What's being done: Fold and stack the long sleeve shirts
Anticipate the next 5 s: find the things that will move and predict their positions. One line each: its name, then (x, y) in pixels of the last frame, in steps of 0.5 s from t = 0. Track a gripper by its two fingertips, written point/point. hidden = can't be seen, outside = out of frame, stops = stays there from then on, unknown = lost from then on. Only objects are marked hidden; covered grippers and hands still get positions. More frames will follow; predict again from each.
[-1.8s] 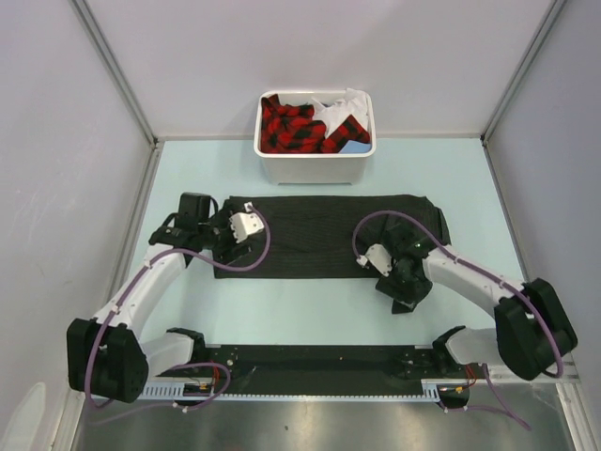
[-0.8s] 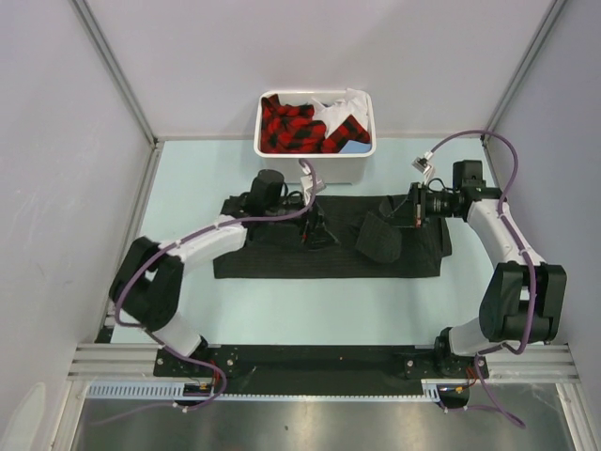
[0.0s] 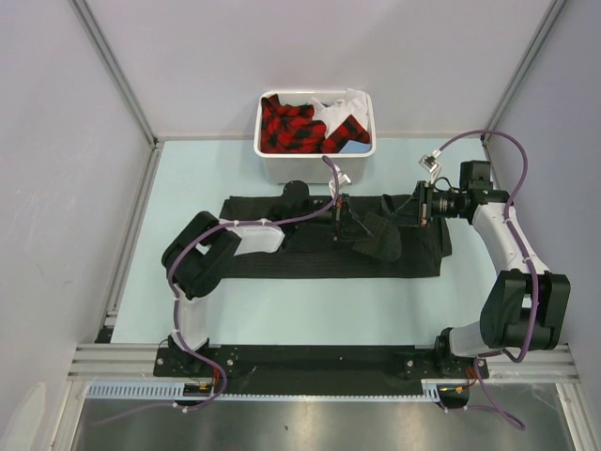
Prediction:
dark pinstriped shirt: (331, 237) (334, 229) (336, 225) (336, 225) (332, 234) (331, 237) (331, 237) (331, 237) (331, 237) (339, 234) (349, 231)
robot's left gripper: (374, 236)/(374, 236) (363, 158)/(363, 158) (343, 135)/(343, 135) (342, 124)/(342, 124) (300, 191)/(300, 191) (279, 222)/(279, 222) (266, 229)/(264, 233) (235, 194)/(236, 218) (254, 232)/(254, 255) (255, 218)/(257, 241) (258, 219)/(261, 241)
robot's right gripper: (386, 220)/(386, 220) (396, 216)/(401, 217) (384, 225)/(386, 225) (372, 235)/(372, 235) (383, 225)/(385, 226) (398, 233)/(400, 233) (401, 234)/(403, 234) (410, 228)/(420, 230) (439, 243)/(447, 248) (427, 261)/(430, 264) (458, 211)/(458, 211)

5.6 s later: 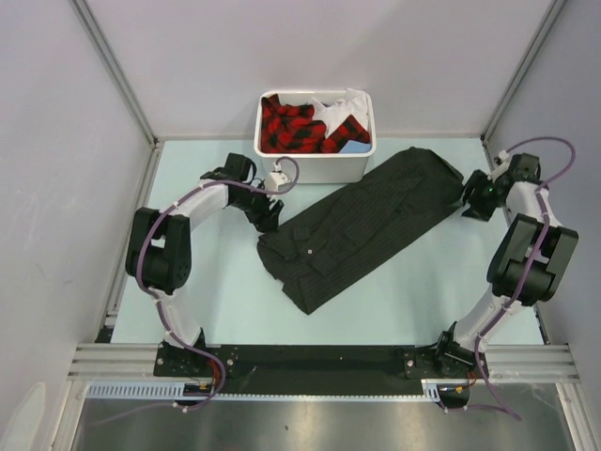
dark pinstriped shirt: (360, 227) (367, 233) (374, 238) (382, 243) (382, 243) (382, 243) (382, 243) (382, 243) (382, 243) (378, 251) (384, 242)
robot's left gripper: (271, 218)/(278, 230) (266, 226)/(274, 232) (281, 251)/(281, 251) (306, 284)/(308, 289) (304, 224)/(301, 259) (304, 279)/(286, 304) (312, 292)/(290, 313) (319, 297)/(299, 313) (317, 296)/(317, 296) (301, 309)/(301, 309) (330, 264)/(330, 264)
robot's right gripper: (448, 205)/(460, 214) (414, 229)/(419, 235) (428, 232)/(428, 232) (438, 221)/(451, 226) (398, 216)/(420, 190) (374, 355)/(363, 331) (384, 347)/(374, 324) (389, 347)/(381, 331) (380, 329)/(380, 329) (366, 339)/(366, 339) (377, 297)/(377, 297)

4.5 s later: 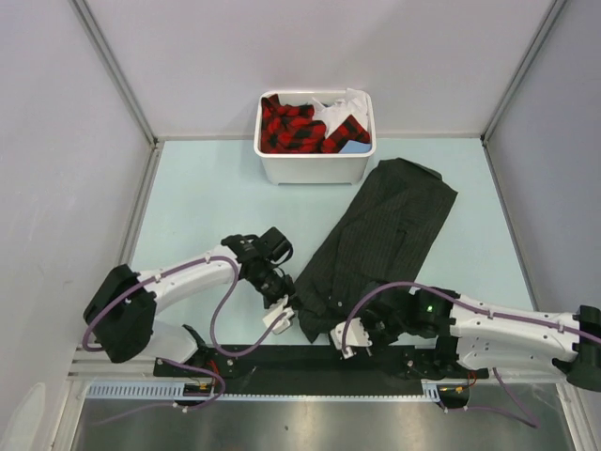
dark pinstriped shirt: (377, 252) (384, 242) (389, 233) (390, 226) stops
robot's left gripper: (301, 308)/(301, 308) (333, 260)/(333, 260) (360, 224)/(360, 224) (365, 211)/(365, 211) (367, 199)/(365, 205) (327, 170)/(332, 191) (350, 243)/(353, 249) (338, 248)/(344, 244) (343, 239)/(348, 241) (350, 235)/(359, 231) (331, 222)/(336, 226)
robot's right gripper: (365, 338)/(365, 338) (379, 295)/(379, 295) (407, 269)/(407, 269) (416, 244)/(416, 244) (418, 241)/(419, 239) (432, 229)/(446, 220) (370, 261)/(375, 265) (376, 276)/(378, 279) (390, 251)/(392, 254) (394, 261)/(397, 264) (356, 227)/(358, 229)

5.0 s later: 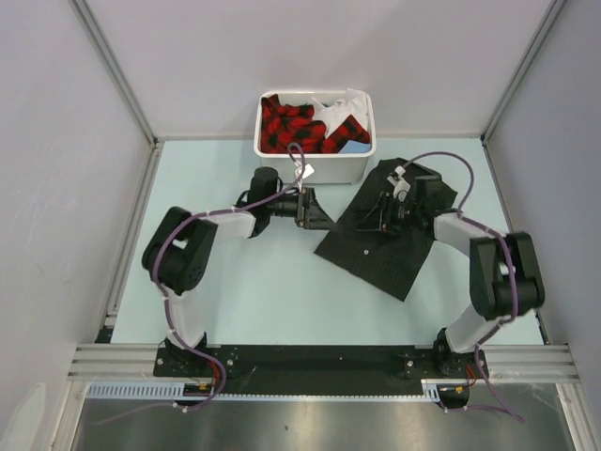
robot's left gripper: (332, 224)/(338, 227) (320, 232)/(327, 239) (336, 244)/(341, 256) (339, 244)/(344, 256) (339, 245)/(346, 256) (339, 245)/(345, 257) (331, 240)/(332, 263) (344, 254)/(351, 257) (327, 249)/(336, 244) (370, 250)/(377, 247) (335, 235)/(344, 229)
robot's right gripper: (358, 228)/(360, 229) (357, 213)/(360, 215) (394, 231)/(395, 232) (390, 242)/(390, 242) (390, 225)/(391, 226) (392, 222)/(395, 226) (374, 219)/(380, 221) (357, 257)/(366, 274) (385, 252)/(391, 274) (385, 242)/(392, 263) (394, 246)/(402, 268)

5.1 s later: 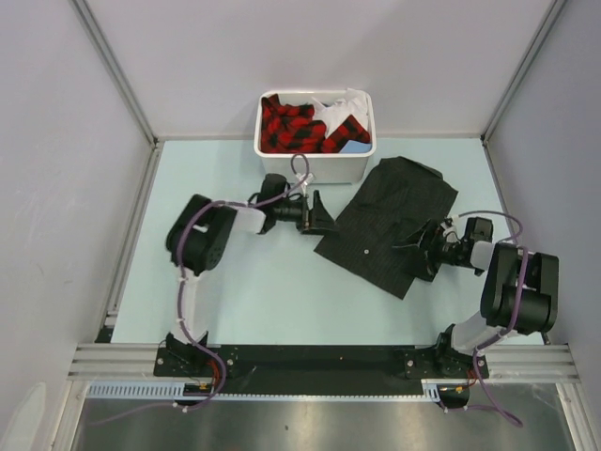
dark pinstriped shirt: (389, 226) (389, 226) (389, 226) (388, 225) (380, 233) (354, 284) (344, 297) (348, 289) stops
robot's left gripper: (330, 233)/(340, 229) (332, 252)/(328, 276) (350, 262)/(345, 276) (358, 258)/(356, 263) (345, 267)/(345, 267) (308, 317)/(308, 317) (299, 328)/(299, 328) (337, 273)/(336, 274) (333, 219)/(329, 246) (315, 227)/(324, 233) (324, 247)/(325, 247)
robot's right gripper: (393, 245)/(401, 267) (377, 219)/(386, 225) (377, 228)/(384, 232) (377, 227)/(383, 230) (374, 219)/(387, 224) (389, 212)/(402, 212) (379, 223)/(392, 222) (387, 232)/(399, 231) (386, 244)/(402, 243) (386, 252)/(395, 250) (377, 242)/(380, 241)

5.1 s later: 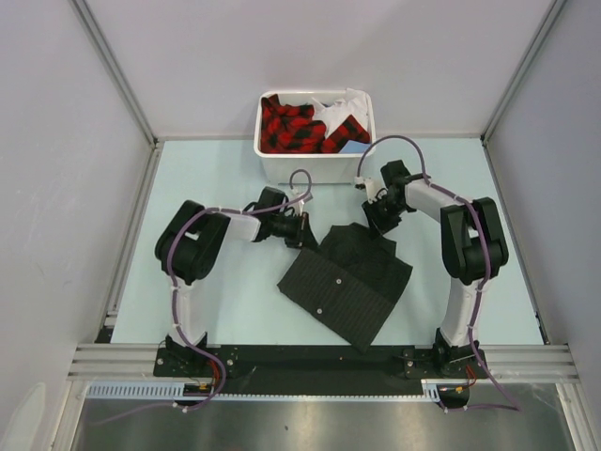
dark pinstriped shirt: (347, 285) (320, 269) (319, 268) (319, 268) (319, 268) (321, 261) (323, 253) (324, 245) (326, 237) (331, 233) (331, 233)
robot's left gripper: (321, 250)/(321, 250) (280, 244)/(281, 244) (268, 236)/(277, 237) (274, 245)/(277, 260) (277, 256)/(278, 261) (278, 247)/(278, 247) (284, 223)/(284, 223) (290, 210)/(290, 210) (293, 202)/(293, 202) (284, 195)/(290, 197) (285, 206)/(296, 218)
robot's right gripper: (372, 238)/(374, 237) (342, 219)/(350, 212) (367, 235)/(376, 229) (353, 267)/(359, 258) (354, 275)/(356, 272) (357, 256)/(357, 256) (362, 233)/(362, 233) (366, 222)/(366, 222) (366, 216)/(366, 216) (366, 212)/(370, 209) (352, 212)/(371, 202)

